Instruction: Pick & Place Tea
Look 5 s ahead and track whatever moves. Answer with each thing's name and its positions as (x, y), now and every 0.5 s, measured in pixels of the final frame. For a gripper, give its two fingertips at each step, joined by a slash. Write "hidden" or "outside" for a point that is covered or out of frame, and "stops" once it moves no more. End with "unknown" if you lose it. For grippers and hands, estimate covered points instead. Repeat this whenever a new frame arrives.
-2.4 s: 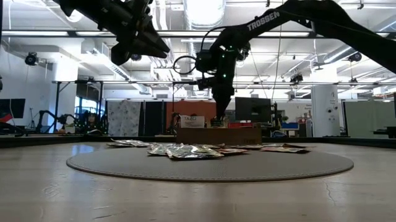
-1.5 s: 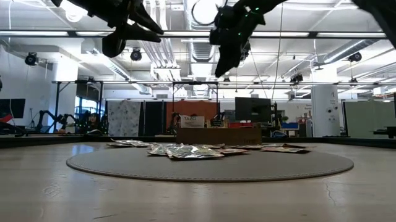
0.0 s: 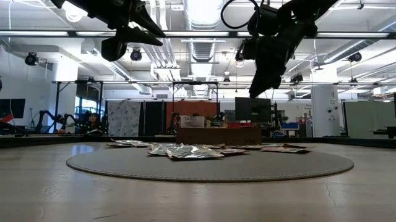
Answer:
robot's left gripper: (162, 43)/(165, 37) (162, 43)/(165, 37) (161, 49)/(164, 44) (161, 52)/(164, 48) (161, 52)/(164, 48) (161, 53)/(164, 49) (161, 53)/(164, 49) (160, 59)/(164, 55) (164, 66)/(168, 61) (169, 60)/(173, 54) (171, 70)/(176, 64)
robot's right gripper: (250, 94)/(251, 97) (250, 93)/(250, 97) (249, 94)/(251, 98) (252, 99)/(255, 103) (269, 111)/(274, 115) (273, 115)/(278, 119) (275, 112)/(279, 118) (277, 113)/(278, 117) (261, 104)/(261, 110) (266, 103)/(266, 109) (259, 100)/(259, 106)

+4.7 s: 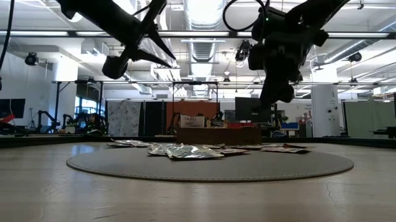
red and yellow tea packet: (207, 147) (207, 147) (207, 147) (207, 147) (207, 147) (207, 147) (207, 147) (209, 144) (212, 140) (214, 136) (216, 135)
round gray mat: (210, 163) (210, 163) (210, 163) (210, 163) (210, 163) (210, 163) (210, 163) (211, 163) (214, 162) (216, 162) (218, 162)
robot's left gripper: (171, 64)/(175, 59) (171, 70)/(175, 64) (171, 70)/(175, 64) (173, 71)/(178, 64) (201, 102)/(205, 96) (207, 109)/(211, 105) (196, 131)/(200, 129) (192, 147)/(195, 147) (198, 149)/(201, 149) (199, 149)/(202, 149) (203, 145)/(207, 144)
robot's right gripper: (261, 101)/(262, 107) (258, 101)/(258, 106) (258, 100)/(258, 106) (302, 125)/(302, 130) (322, 142)/(324, 146) (240, 107)/(243, 114) (220, 133)/(225, 139) (220, 134)/(231, 142) (219, 139)/(229, 148) (211, 129)/(216, 134) (214, 130)/(214, 130)

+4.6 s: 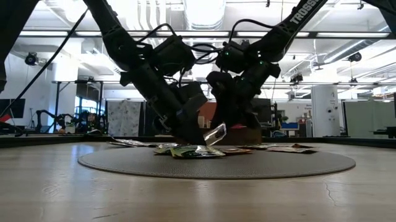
red and yellow tea packet: (215, 135) (217, 135) (217, 125) (220, 115) (227, 115) (229, 116) (229, 115) (229, 115) (228, 115) (227, 114) (225, 111)
robot's left gripper: (199, 149)/(202, 148) (204, 141)/(208, 140) (206, 102)/(210, 99) (207, 103)/(210, 101) (206, 102)/(209, 100) (205, 104)/(209, 102) (203, 108)/(206, 106) (203, 108)/(206, 106) (207, 105)/(210, 103) (212, 104)/(214, 102) (213, 104)/(216, 102)
robot's right gripper: (212, 129)/(215, 132) (213, 129)/(213, 129) (223, 119)/(223, 119) (216, 102)/(216, 102) (228, 106)/(228, 106) (227, 105)/(227, 105) (226, 105)/(226, 105) (226, 105)/(226, 105) (227, 105)/(227, 105) (226, 105)/(226, 105) (224, 101)/(224, 101)

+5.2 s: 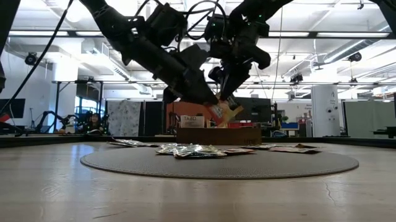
red and yellow tea packet: (224, 110) (223, 109) (219, 111) (223, 96) (224, 87) (224, 87) (227, 92) (225, 108) (222, 121) (223, 126) hidden
robot's left gripper: (213, 104)/(216, 102) (213, 105)/(213, 105) (210, 108)/(210, 108) (215, 87)/(215, 87) (217, 84)/(217, 84) (215, 87)/(216, 86) (201, 105)/(206, 102) (190, 105)/(196, 102) (163, 108)/(169, 105) (148, 109)/(153, 106) (146, 111)/(152, 108)
robot's right gripper: (222, 99)/(222, 99) (221, 99)/(221, 99) (226, 85)/(222, 88) (236, 82)/(230, 86) (232, 83)/(228, 85) (231, 87)/(231, 87) (235, 92)/(235, 92) (229, 107)/(229, 107) (227, 116)/(227, 116) (227, 121)/(227, 121) (222, 120)/(222, 119)

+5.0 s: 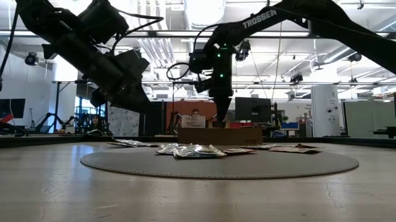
red and yellow tea packet: (142, 144) (142, 144) (142, 144) (142, 144) (142, 144) (143, 144) (144, 144) (146, 144) (148, 145) (153, 145) (159, 144)
red and yellow tea packet: (157, 145) (157, 145) (157, 145) (157, 145) (157, 145) (157, 145) (157, 145) (158, 145) (159, 145) (164, 145) (169, 144)
robot's left gripper: (146, 111)/(152, 108) (141, 105)/(147, 101) (139, 122)/(145, 119) (150, 141)/(156, 140) (144, 128)/(150, 127) (132, 137)/(138, 136) (132, 144)/(139, 143) (137, 137)/(144, 135) (135, 145)/(142, 143) (138, 140)/(145, 137) (149, 127)/(155, 123)
robot's right gripper: (222, 120)/(222, 119) (218, 97)/(220, 97) (241, 99)/(243, 101) (256, 101)/(258, 104) (233, 98)/(236, 103) (217, 108)/(222, 114) (201, 118)/(207, 124) (182, 122)/(188, 128) (180, 120)/(186, 126) (178, 136)/(185, 141) (175, 133)/(182, 139)

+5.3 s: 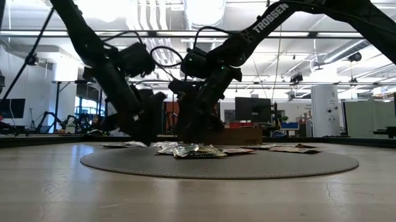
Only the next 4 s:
red and yellow tea packet: (163, 144) (166, 145) (168, 145) (161, 134) (169, 118) (179, 121) (186, 122) (184, 118) (179, 118)
red and yellow tea packet: (173, 144) (179, 144) (184, 144) (175, 132) (191, 125) (200, 127) (204, 128) (200, 124) (196, 144)
robot's left gripper: (149, 144)/(155, 141) (149, 146)/(156, 143) (150, 146)/(157, 142) (157, 115)/(163, 110) (158, 88)/(163, 82) (177, 101)/(181, 95) (176, 105)/(180, 101) (177, 108)/(181, 104) (174, 110)/(175, 110)
robot's right gripper: (176, 135)/(183, 140) (176, 138)/(184, 143) (170, 141)/(175, 145) (169, 125)/(169, 125) (181, 111)/(181, 111) (188, 109)/(188, 109) (194, 110)/(194, 110) (191, 105)/(191, 105) (186, 96)/(186, 96)

